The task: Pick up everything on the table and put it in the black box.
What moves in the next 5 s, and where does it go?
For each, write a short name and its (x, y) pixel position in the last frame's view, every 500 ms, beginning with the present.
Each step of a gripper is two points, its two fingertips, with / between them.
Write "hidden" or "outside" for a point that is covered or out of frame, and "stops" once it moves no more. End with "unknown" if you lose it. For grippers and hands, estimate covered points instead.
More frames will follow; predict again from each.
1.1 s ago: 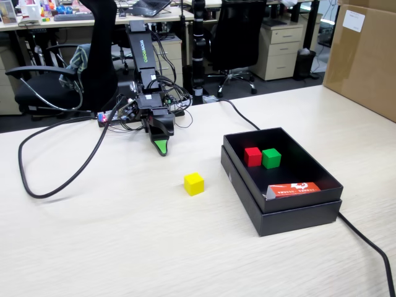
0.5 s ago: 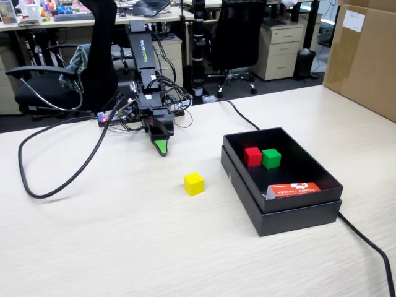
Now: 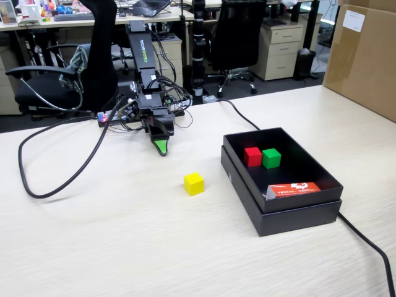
yellow cube: (194, 184) (194, 184) (194, 184) (194, 184) (197, 171) (201, 159) (204, 147) (272, 137) (269, 178) stops
robot gripper: (164, 155)/(165, 154) (164, 155)/(165, 154) (164, 155)/(165, 154) (178, 142)/(186, 133) (186, 145)/(194, 141) (193, 148)/(203, 149) (200, 150)/(212, 157) (266, 139)/(286, 142) (258, 173)/(283, 177) (211, 142)/(222, 141) (172, 119)/(173, 115)

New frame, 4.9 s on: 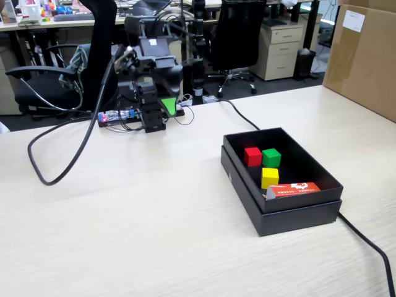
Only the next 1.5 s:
robot gripper: (173, 117)/(174, 113) (170, 130)/(171, 126) (167, 143)/(168, 140) (164, 155)/(165, 154)

